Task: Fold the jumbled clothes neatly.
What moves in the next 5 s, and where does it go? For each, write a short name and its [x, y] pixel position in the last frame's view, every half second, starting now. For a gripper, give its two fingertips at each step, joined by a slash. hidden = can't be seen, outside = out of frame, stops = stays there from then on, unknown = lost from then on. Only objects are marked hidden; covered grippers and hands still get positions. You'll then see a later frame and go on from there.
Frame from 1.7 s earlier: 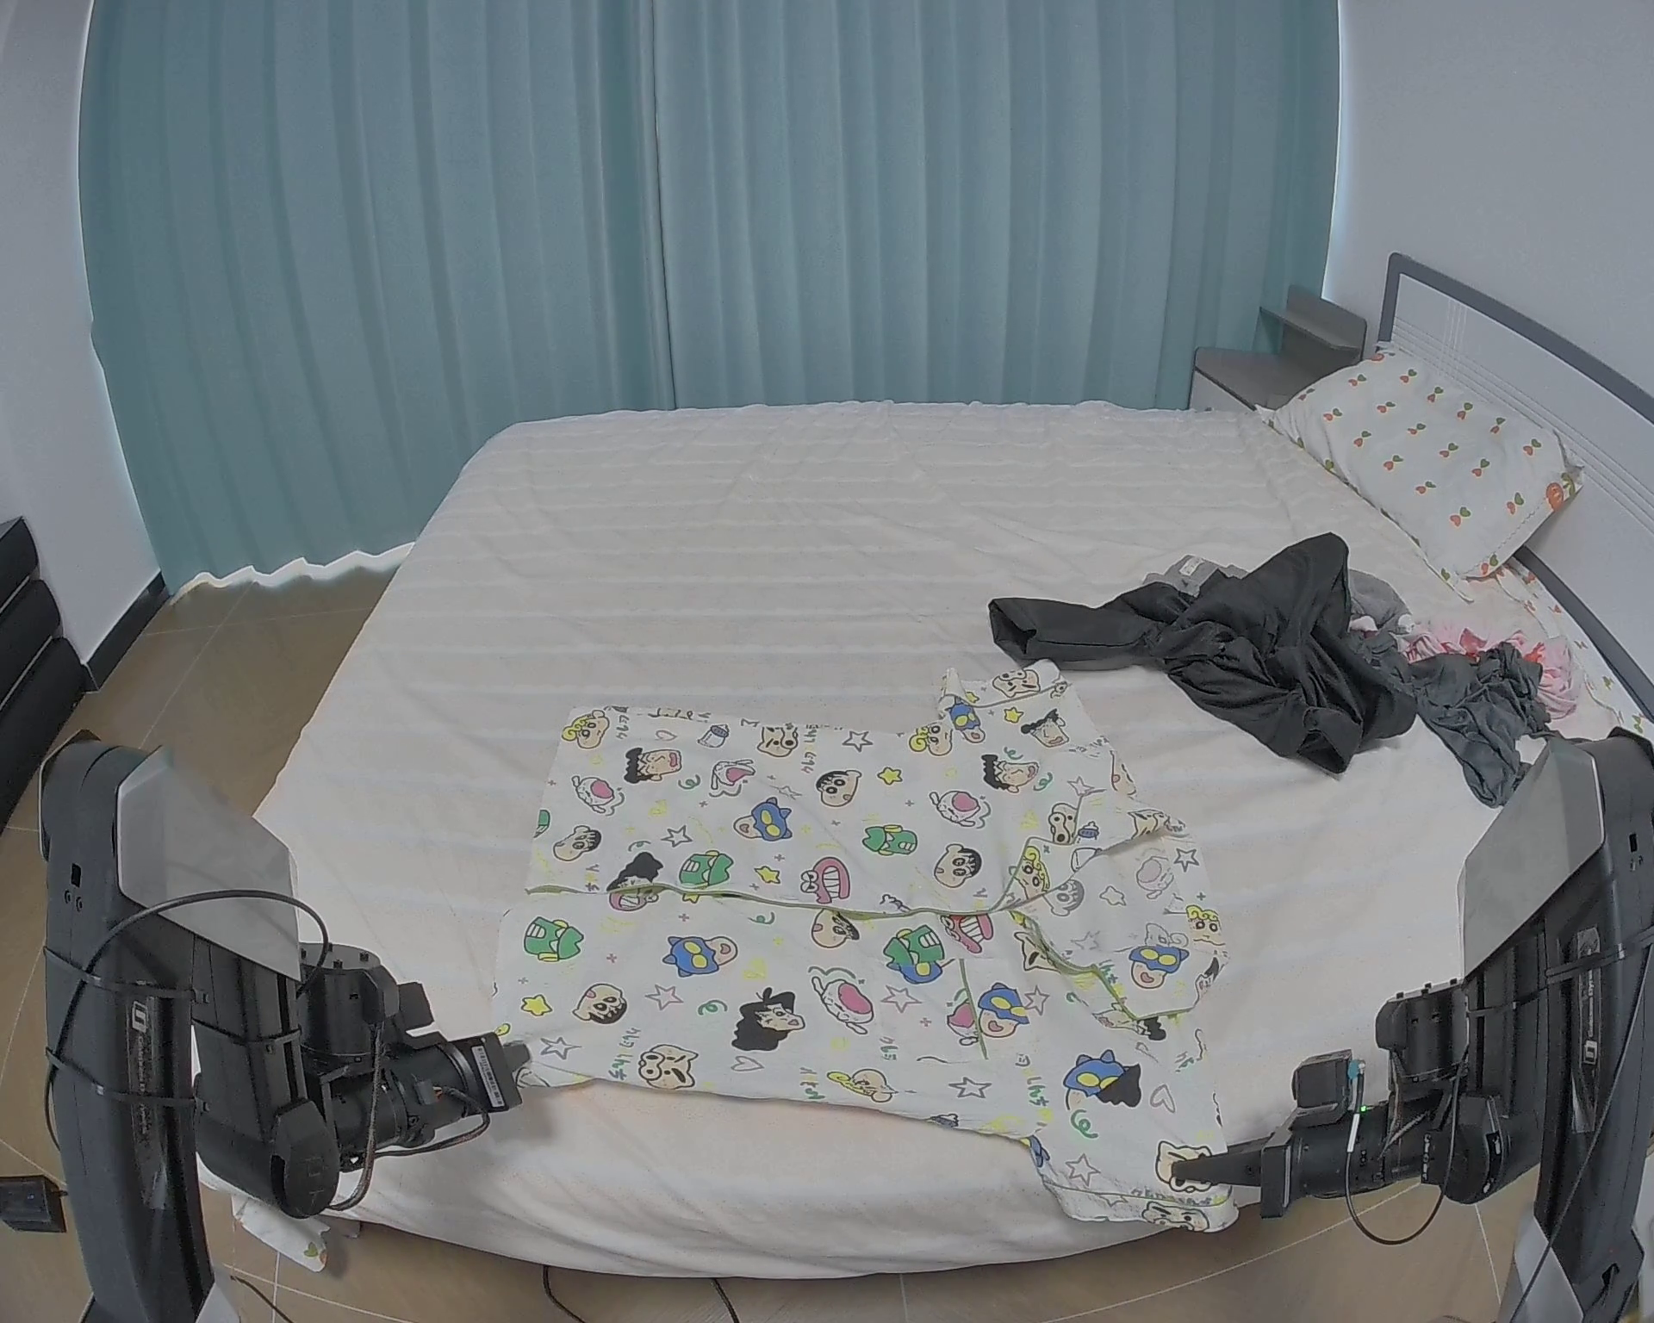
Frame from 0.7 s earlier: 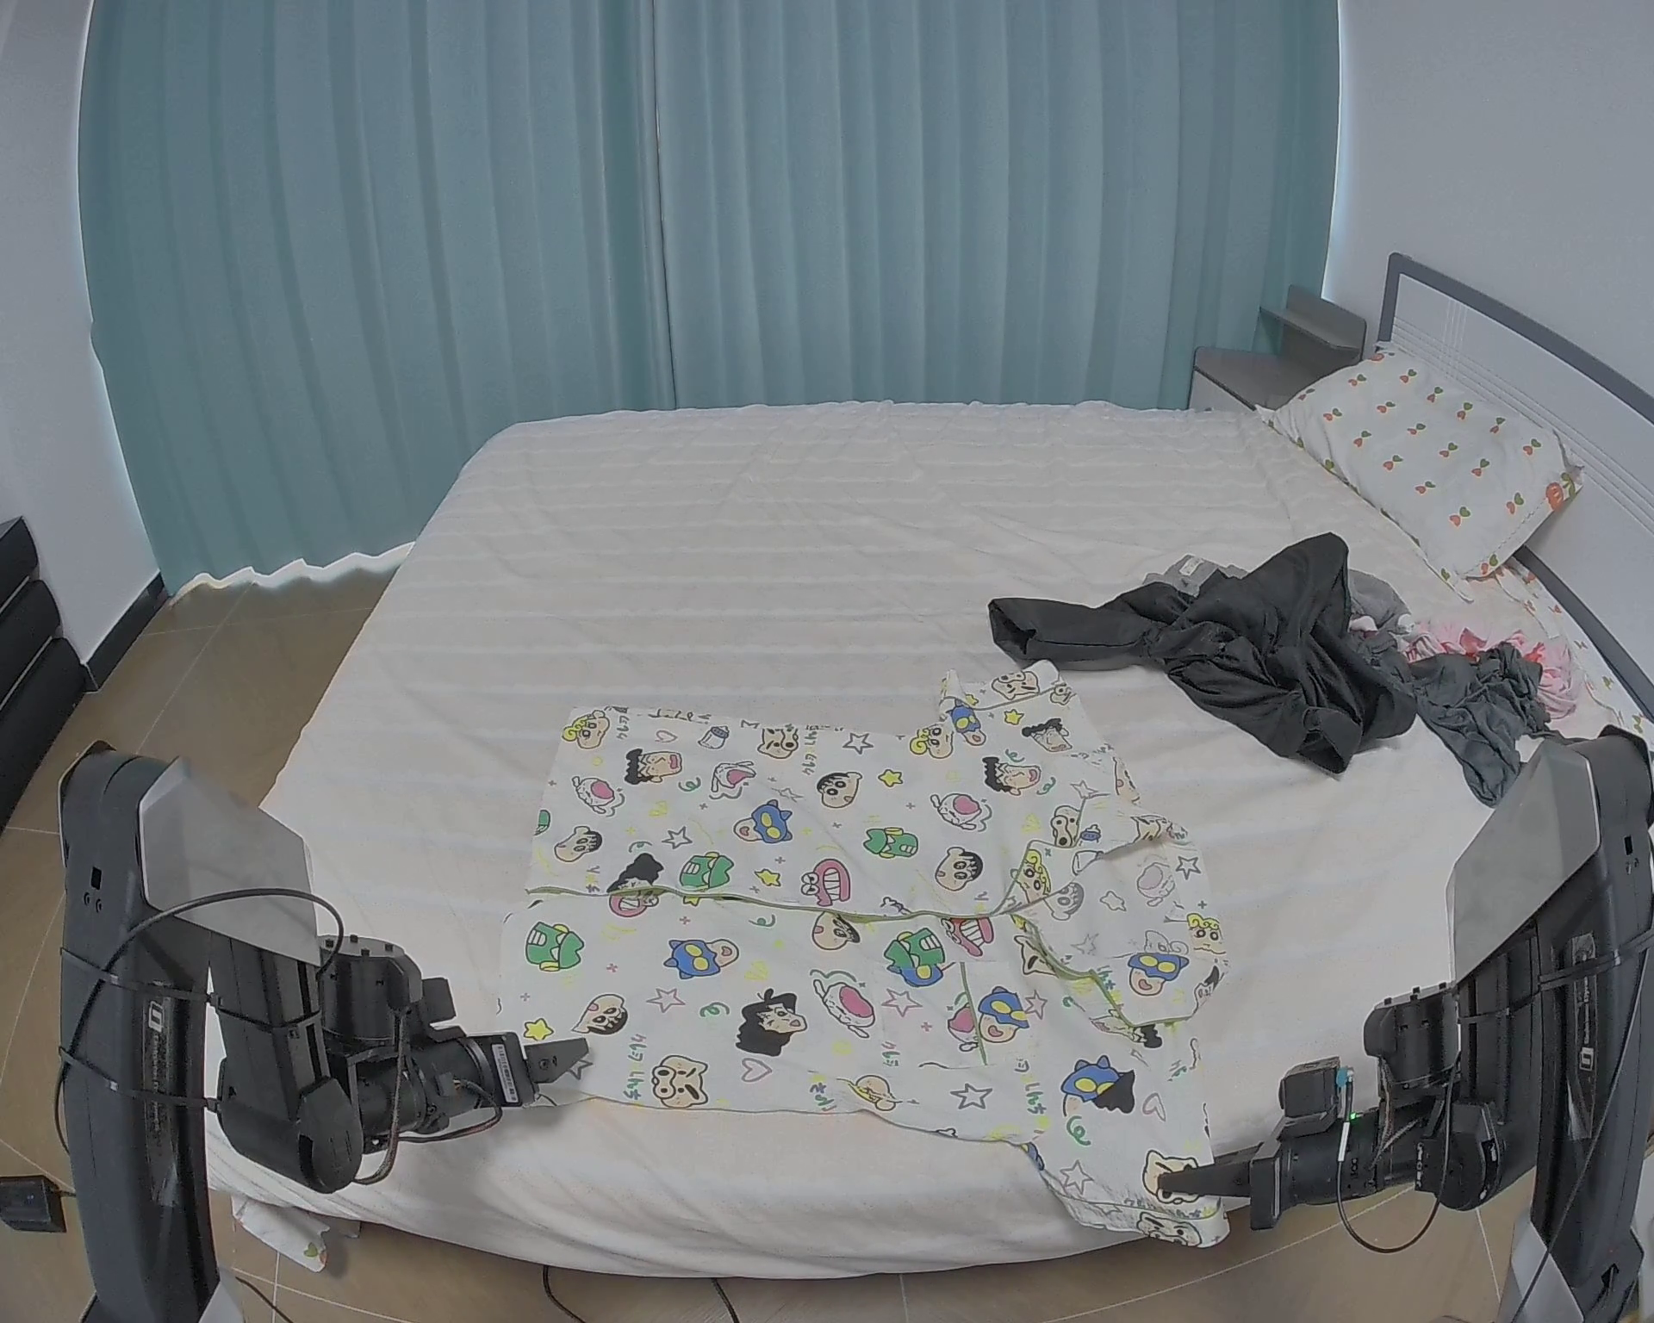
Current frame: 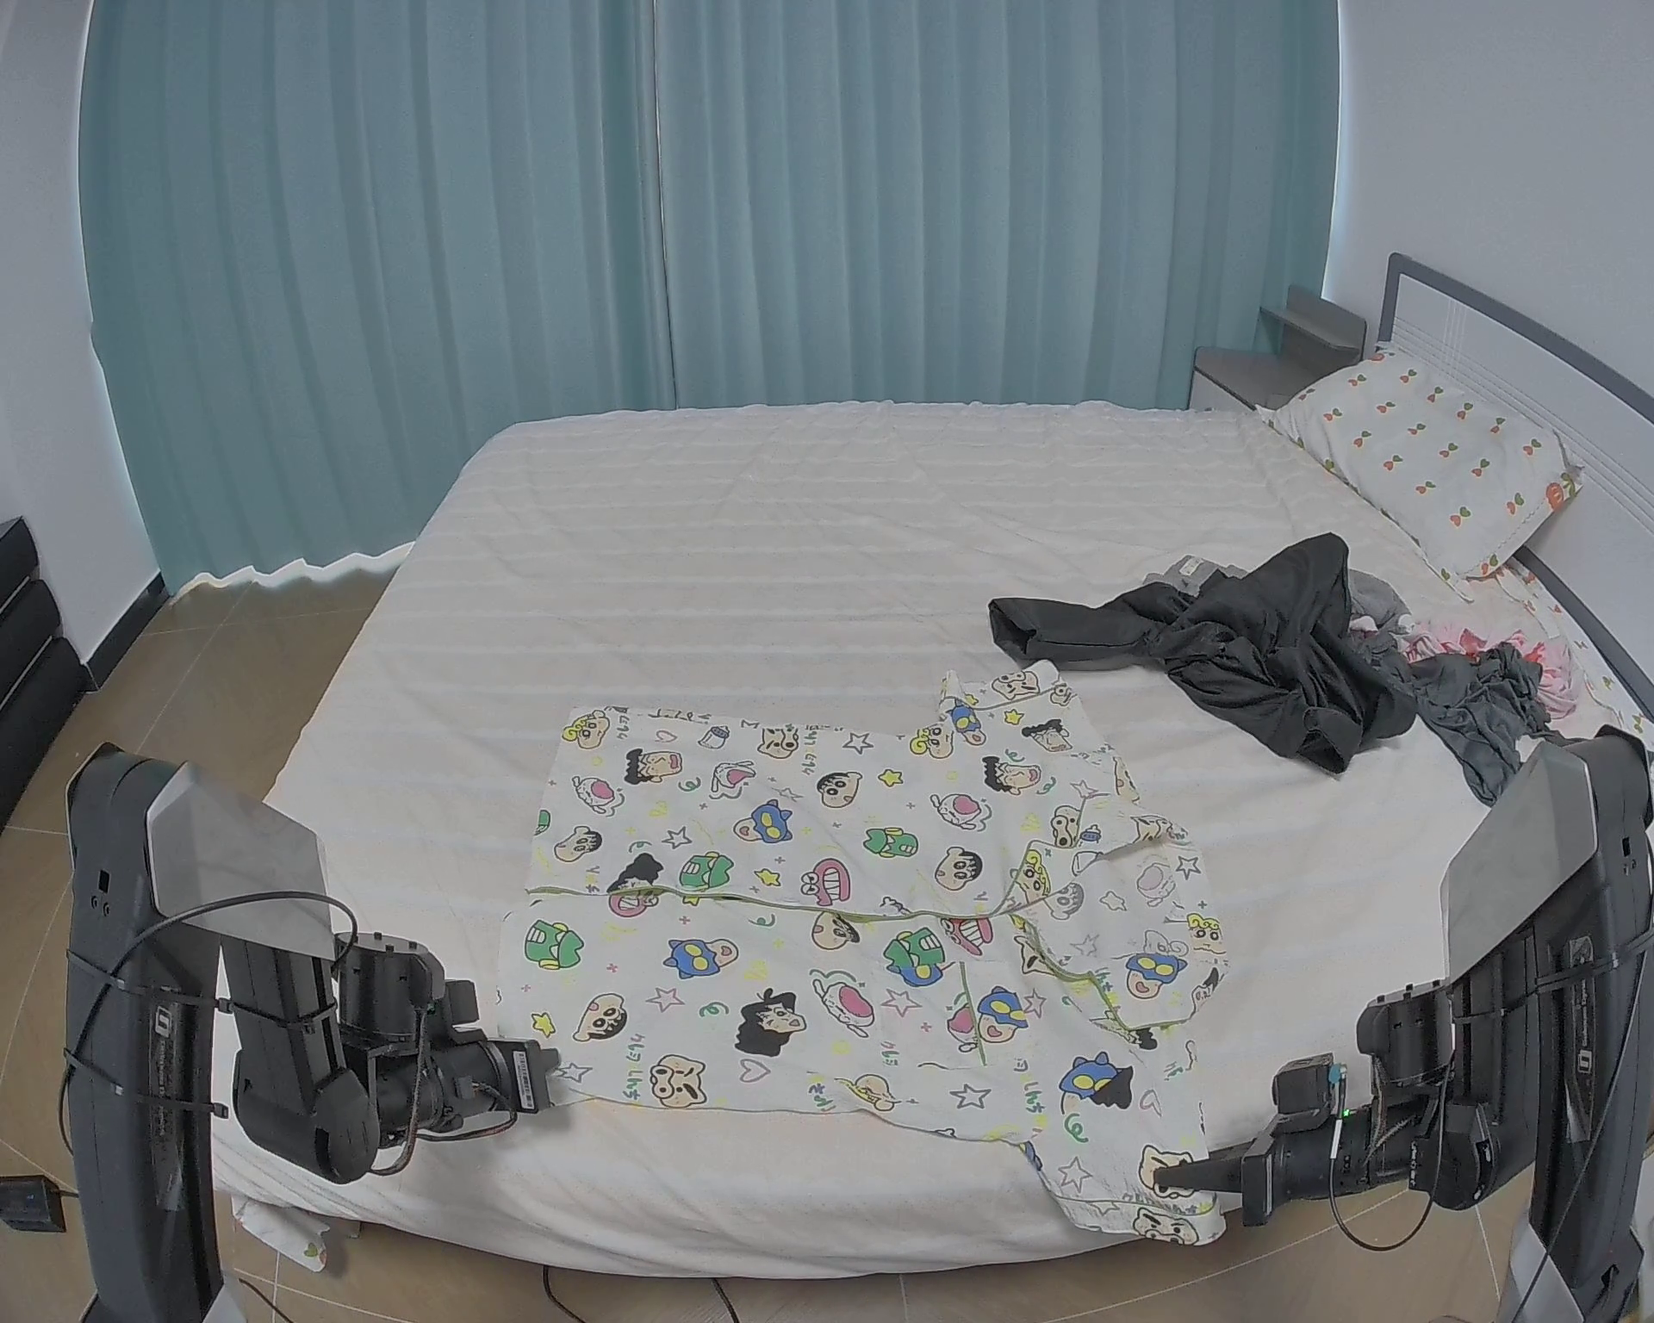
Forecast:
white cartoon-print pajama shirt: [879, 925] [879, 934] [879, 947] [879, 975] [879, 980] [881, 943] [884, 907] stops
robot's left gripper: [543, 1055]/[549, 1055] [531, 1076]/[535, 1076] [522, 1102]/[526, 1102] [509, 1144]/[513, 1144] [509, 1120]/[513, 1120] [542, 1036]/[545, 1035] [555, 897]/[558, 895] [566, 891]/[570, 889] [528, 909]/[607, 849] [488, 928]/[557, 855] [471, 985]/[528, 911]
robot's right gripper: [1159, 1176]/[1161, 1174] [1167, 1182]/[1169, 1181] [1185, 1203]/[1188, 1201] [1203, 1240]/[1205, 1239] [1208, 1169]/[1211, 1167] [1206, 1075]/[1208, 1073] [1196, 992]/[1198, 992] [1187, 964]/[1190, 964] [1162, 967]/[1230, 965] [1206, 967]/[1272, 985] [1108, 1036]/[1187, 1077]

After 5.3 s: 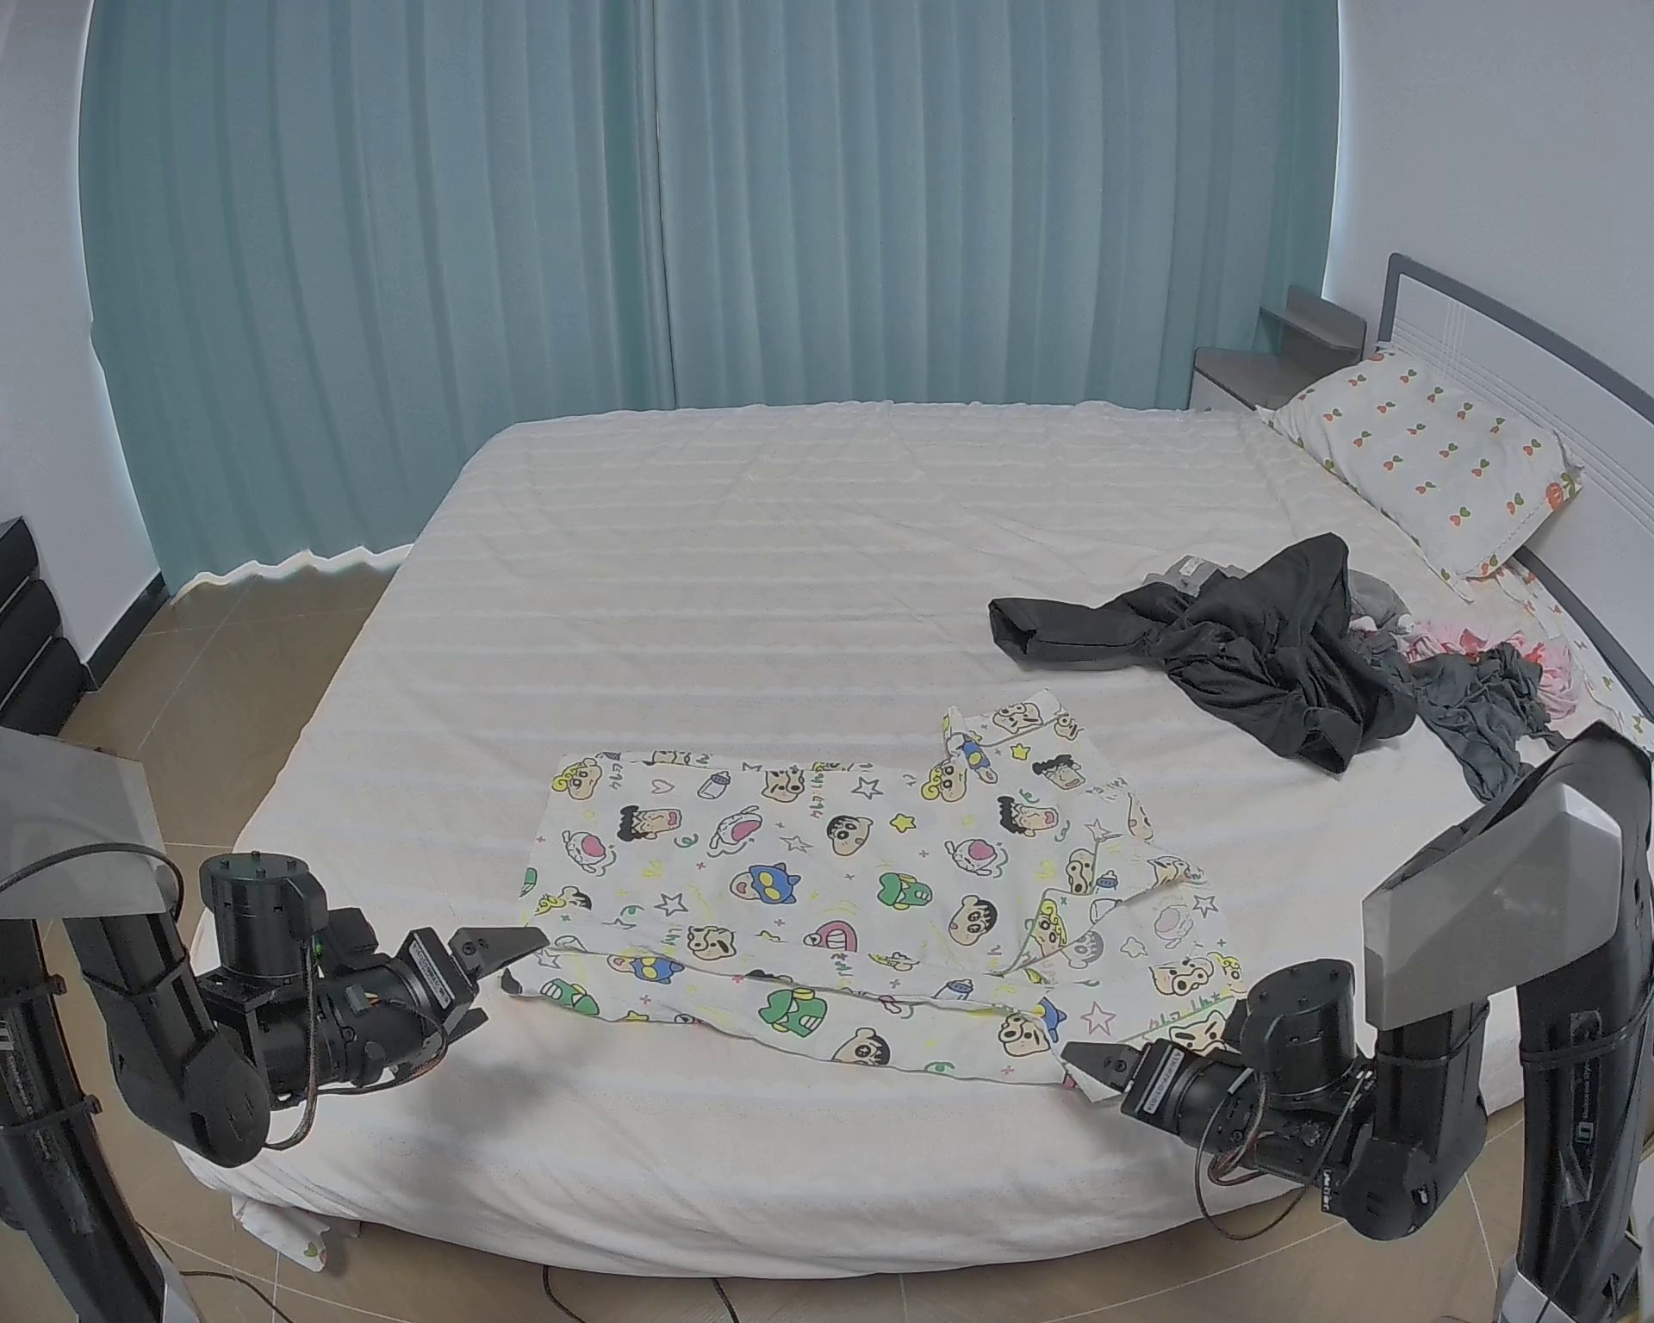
robot's left gripper: [482, 1016]/[540, 944] [486, 1030]/[545, 959] [487, 1033]/[545, 963] [488, 1035]/[547, 965] [488, 1035]/[547, 964] [489, 1037]/[548, 967] [489, 1040]/[548, 971] stops
robot's right gripper: [1068, 1045]/[1150, 1086] [1055, 1051]/[1138, 1092] [1083, 1034]/[1143, 1070] [1095, 1038]/[1099, 1040] [1081, 1046]/[1085, 1048] [1054, 1074]/[1142, 1111] [1100, 976]/[1174, 1026] [1087, 1006]/[1164, 1052] [1159, 936]/[1231, 979] [1145, 968]/[1214, 980] [1131, 970]/[1189, 980]

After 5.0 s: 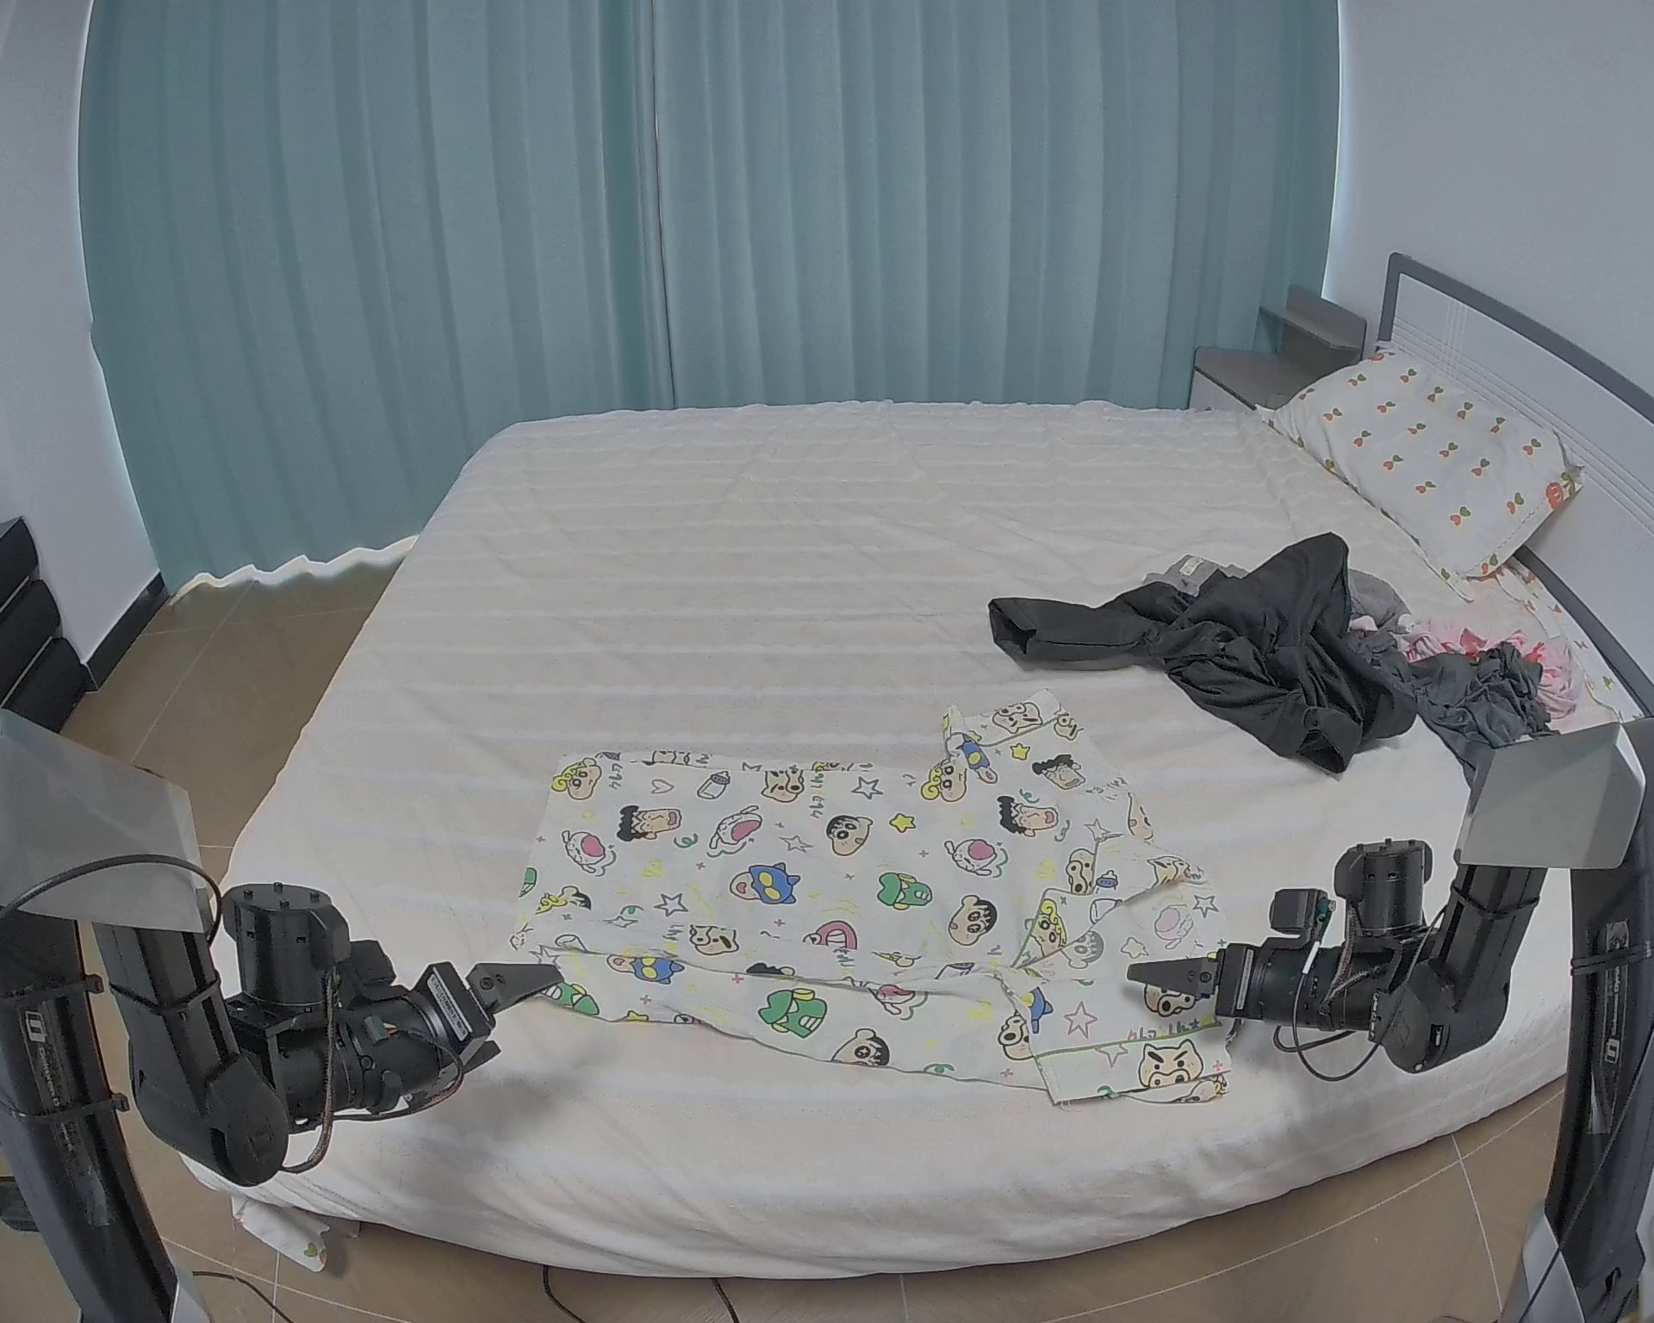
white cartoon-print pajama shirt: [884, 907] [884, 907] [885, 906] [886, 904] [887, 915] [890, 973] [894, 1030] stops
robot's left gripper: [496, 1047]/[557, 979] [497, 1049]/[558, 981] [497, 1048]/[557, 980] [499, 1040]/[560, 972] [501, 1036]/[560, 965] [501, 1040]/[559, 970] [511, 1062]/[596, 1010] [555, 1110]/[651, 1065] [564, 1085]/[663, 1040] [518, 968]/[602, 905] [487, 966]/[577, 947]
robot's right gripper: [1131, 970]/[1189, 980] [1150, 981]/[1153, 982] [1164, 928]/[1166, 929] [1144, 908]/[1197, 922] [1209, 893]/[1258, 944] [1213, 907]/[1259, 954] [1190, 939]/[1240, 983] [1185, 946]/[1236, 988] [1177, 966]/[1231, 1000] stops

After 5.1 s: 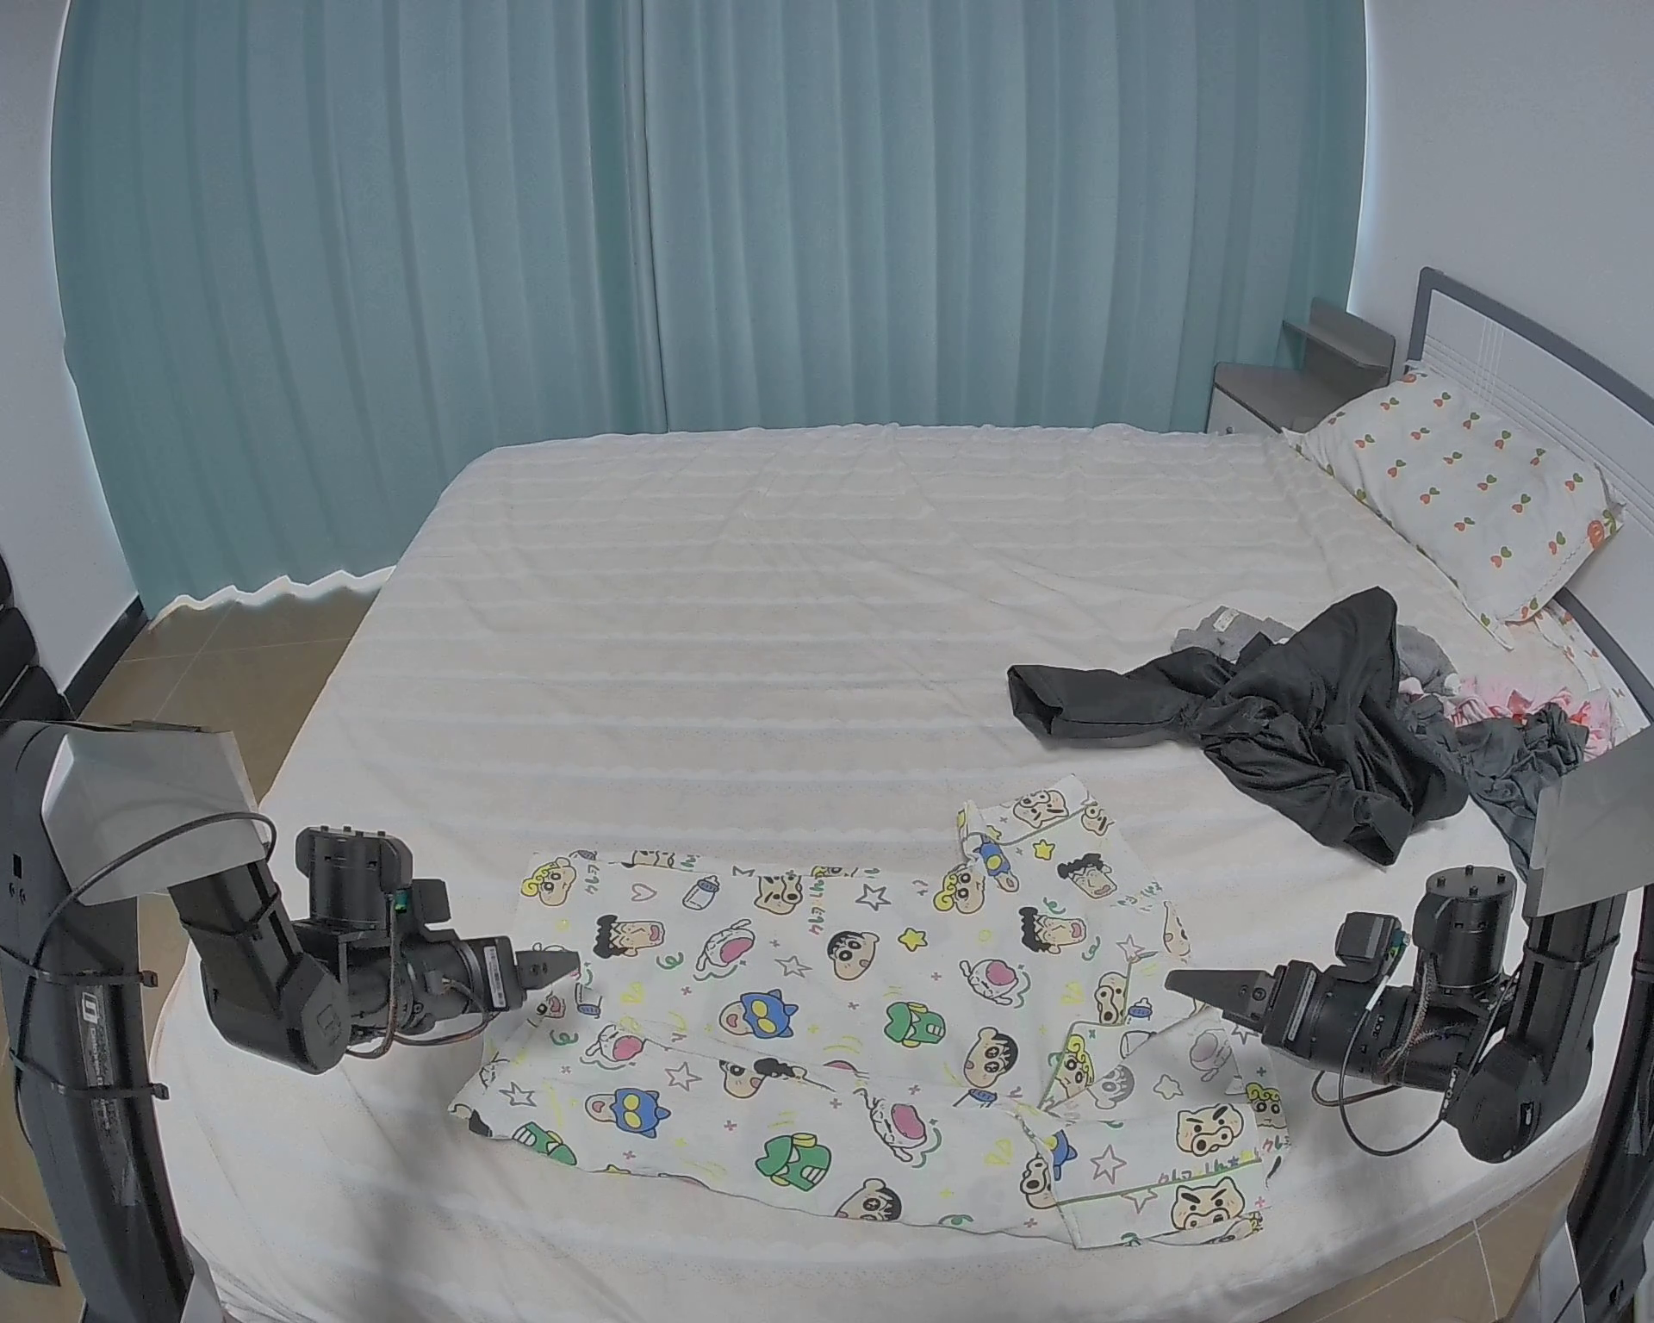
robot's left gripper: [486, 973]/[576, 973] [505, 1025]/[590, 1047] [531, 1052]/[559, 1061] [523, 1072]/[527, 1073] [483, 1109]/[487, 1110] [468, 1115]/[480, 1118] [439, 1089]/[518, 1059] [439, 1088]/[507, 1042] stops

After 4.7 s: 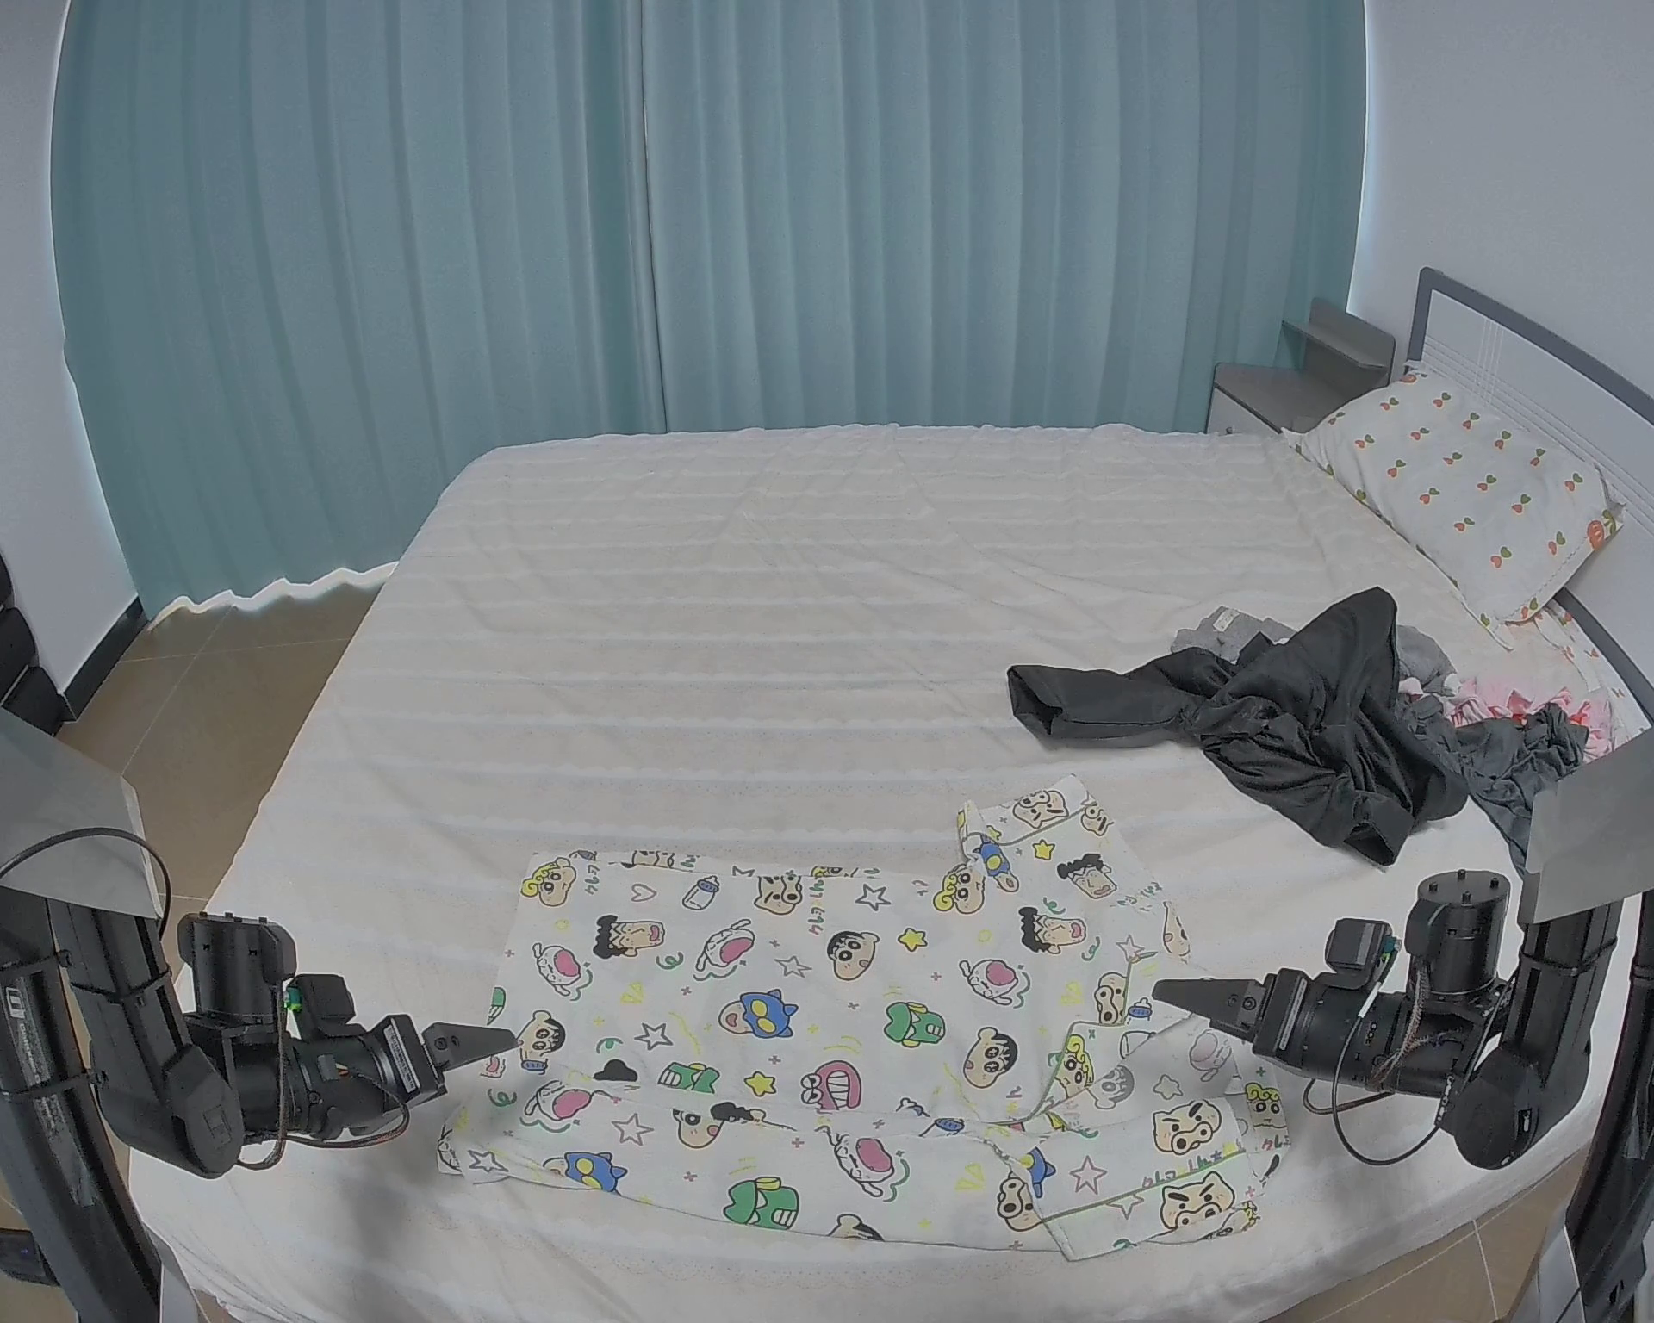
robot's left gripper: [442, 1088]/[510, 1042] [441, 1078]/[509, 1033] [424, 1042]/[487, 993] [426, 1052]/[489, 1004] [433, 1063]/[497, 1016] stops
robot's right gripper: [1159, 988]/[1214, 1019] [1155, 990]/[1212, 1020] [1165, 976]/[1223, 1007] [1166, 998]/[1230, 1022] [1153, 1095]/[1227, 1084] [1159, 1136]/[1201, 1120] [1185, 1116]/[1188, 1114] [1194, 1040]/[1197, 1039] [1175, 1042]/[1198, 1039] [1190, 1031]/[1258, 1042] [1096, 1095]/[1174, 1132]

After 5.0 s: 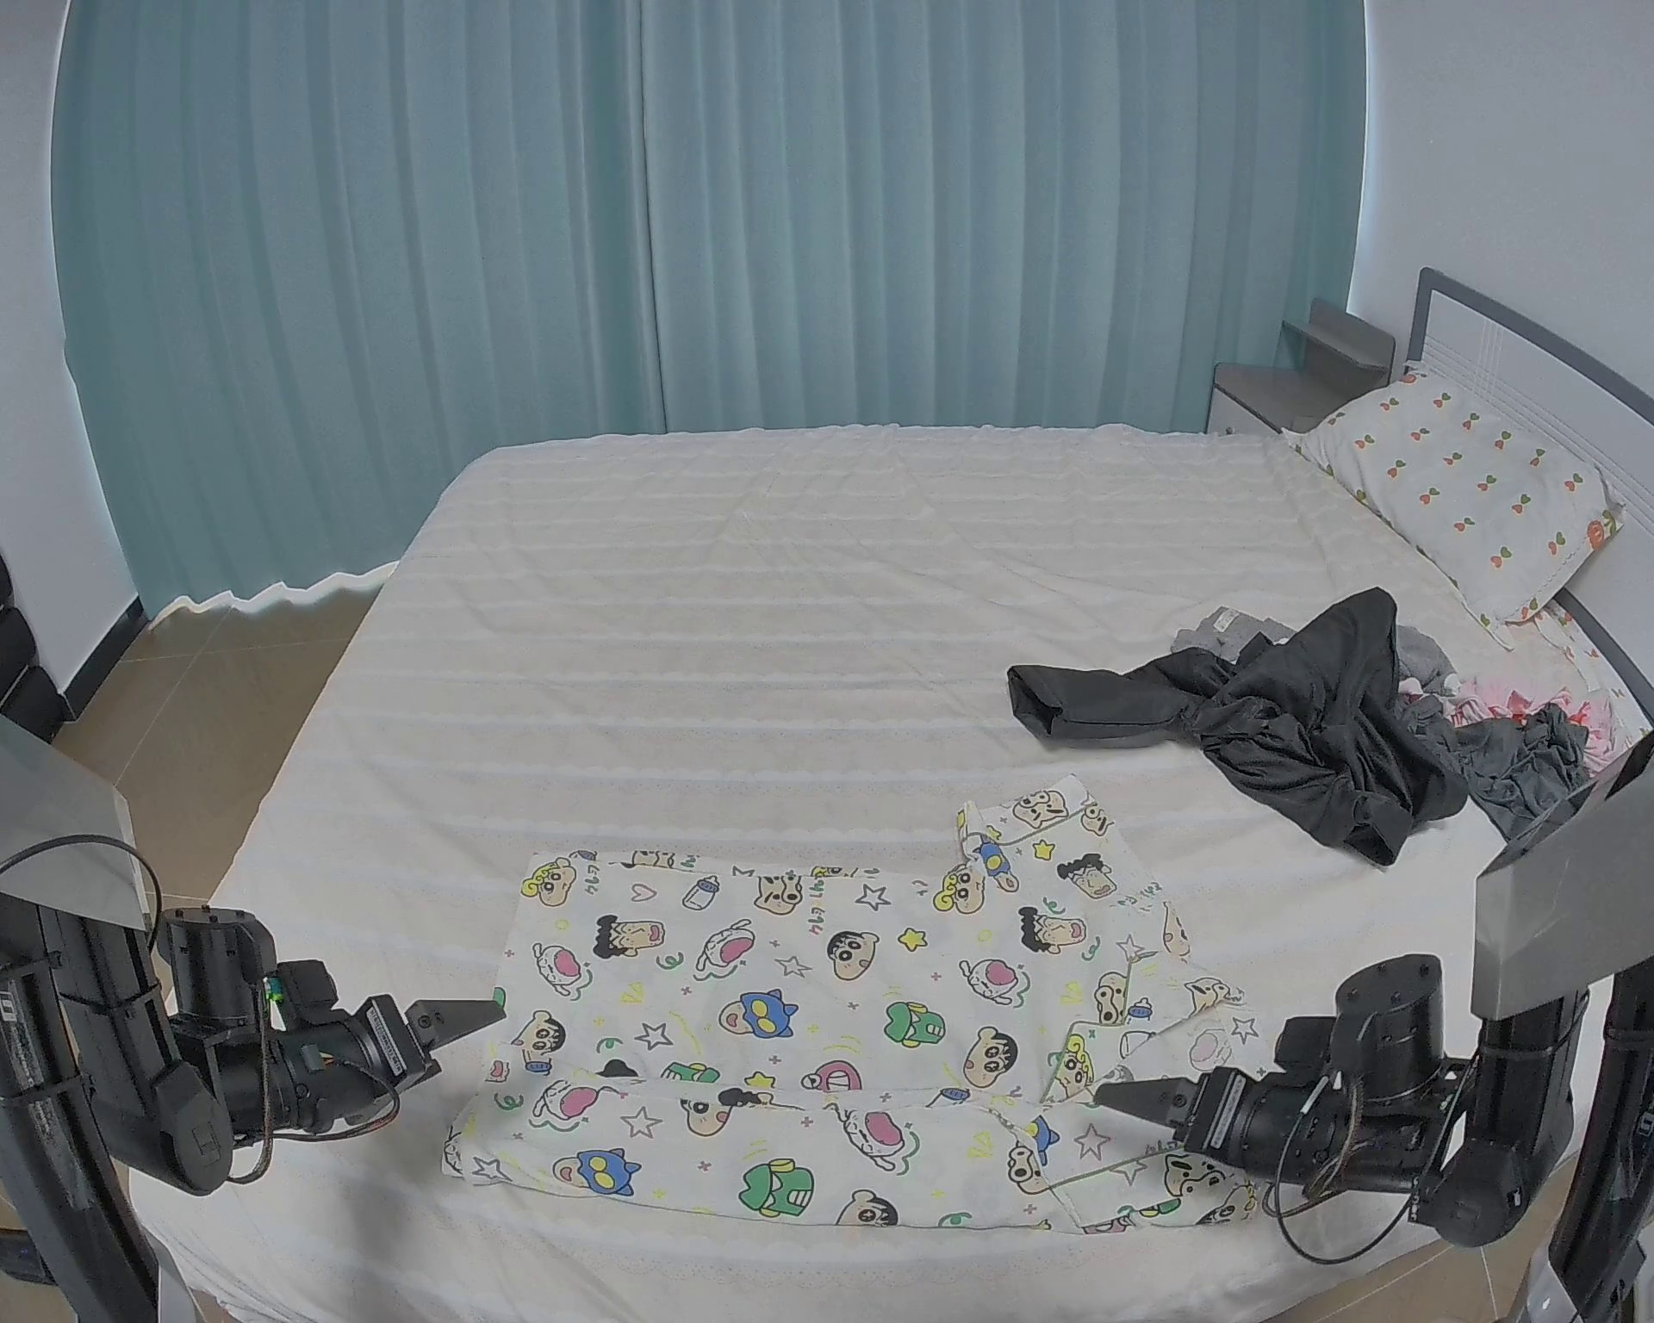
robot's left gripper: [436, 1066]/[497, 1013] [438, 1056]/[496, 998] [437, 960]/[500, 909] [471, 824]/[552, 797] [507, 869]/[591, 855] [532, 893]/[617, 880] [570, 889]/[581, 888] [546, 872]/[549, 871] [529, 860]/[533, 859] stops
robot's right gripper: [1096, 1095]/[1174, 1132] [1155, 998]/[1225, 1041] [1173, 974]/[1240, 1020] [1167, 984]/[1237, 1026] [1146, 1002]/[1219, 1037] [1145, 998]/[1218, 1033] [1155, 950]/[1227, 987] [1142, 871]/[1219, 916] [1116, 862]/[1196, 893] [1079, 852]/[1156, 877] [1065, 862]/[1117, 878]

